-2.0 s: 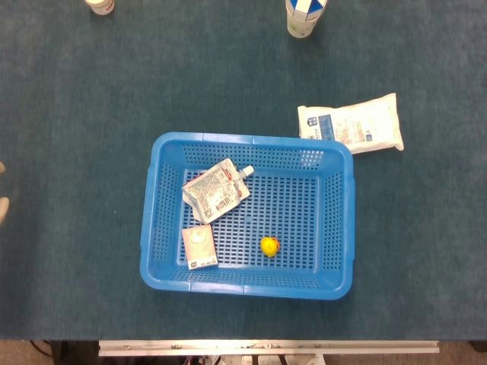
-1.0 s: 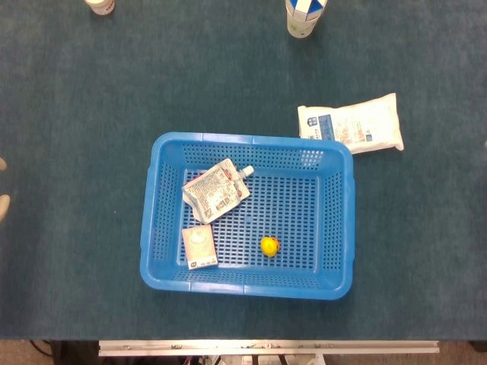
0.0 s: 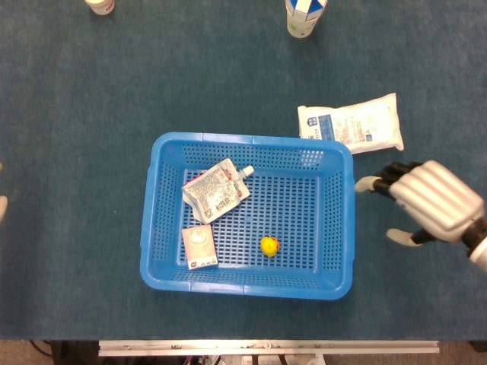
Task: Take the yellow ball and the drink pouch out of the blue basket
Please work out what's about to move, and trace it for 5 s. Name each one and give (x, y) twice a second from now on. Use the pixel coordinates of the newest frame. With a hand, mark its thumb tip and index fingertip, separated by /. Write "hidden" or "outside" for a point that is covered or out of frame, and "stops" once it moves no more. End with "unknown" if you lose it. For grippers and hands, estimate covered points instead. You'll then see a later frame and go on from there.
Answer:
yellow rubber duck: (269, 246) (269, 246) (269, 246) (269, 246) (269, 246) hidden (276, 230) (346, 174) (426, 177) (442, 185) (417, 191)
left robot hand: (5, 198)/(1, 167) outside outside outside outside outside outside outside (17, 194)/(14, 162) (28, 193)/(28, 161) (68, 192)/(73, 160)
right robot hand: (389, 233)/(357, 188) (325, 236)/(296, 210) (304, 250)/(264, 225) (287, 254)/(252, 234) (276, 253)/(244, 236) (274, 252)/(249, 238) (283, 240)/(254, 221) (357, 187)/(333, 159) (434, 188)/(418, 163) (457, 194)/(431, 149) (461, 175)/(429, 111)

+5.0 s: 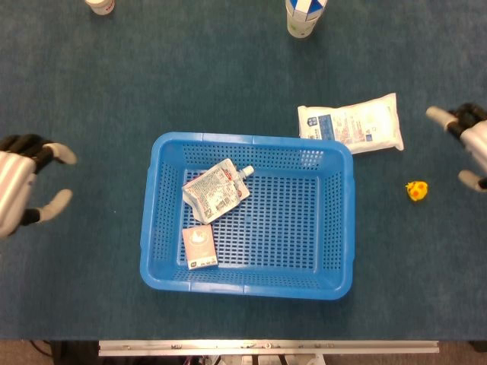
white spouted drink pouch: (216, 191) (216, 191) (216, 191) (216, 191) (216, 191) (215, 191) (212, 198) (213, 207) stops
left robot hand: (68, 192)/(73, 160) (142, 213)/(164, 176) (196, 244)/(224, 208) (202, 240)/(233, 194) (208, 225)/(238, 167) (205, 217)/(231, 159) (201, 229)/(229, 171) (208, 241)/(240, 185) (218, 230)/(250, 174) (219, 230)/(251, 173) (222, 231)/(255, 174)
right robot hand: (461, 175)/(429, 111) (485, 151)/(463, 79) (485, 122)/(479, 51) (485, 108)/(484, 40) (485, 105)/(482, 36) outside outside outside outside outside outside

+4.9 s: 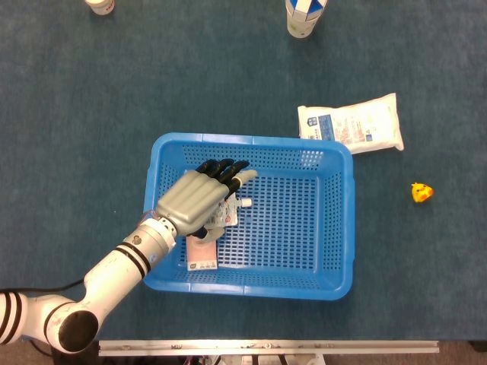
white spouted drink pouch: (212, 206) (212, 206) (212, 206) (215, 205) (216, 206) (218, 211) (219, 192) (177, 134) (131, 125) (146, 128) (146, 128)
small pink box: (202, 250) (202, 250) (202, 250) (203, 249) (204, 251) (208, 259) (208, 250) stops
left robot hand: (222, 230)/(255, 173) (222, 233)/(254, 178) (221, 231)/(250, 176) (225, 230)/(254, 175) (227, 227)/(247, 192) (229, 227)/(247, 195) (231, 205)/(249, 170) (187, 148)/(200, 105) (140, 135)/(147, 79) (126, 135)/(132, 70) (76, 163)/(73, 101)

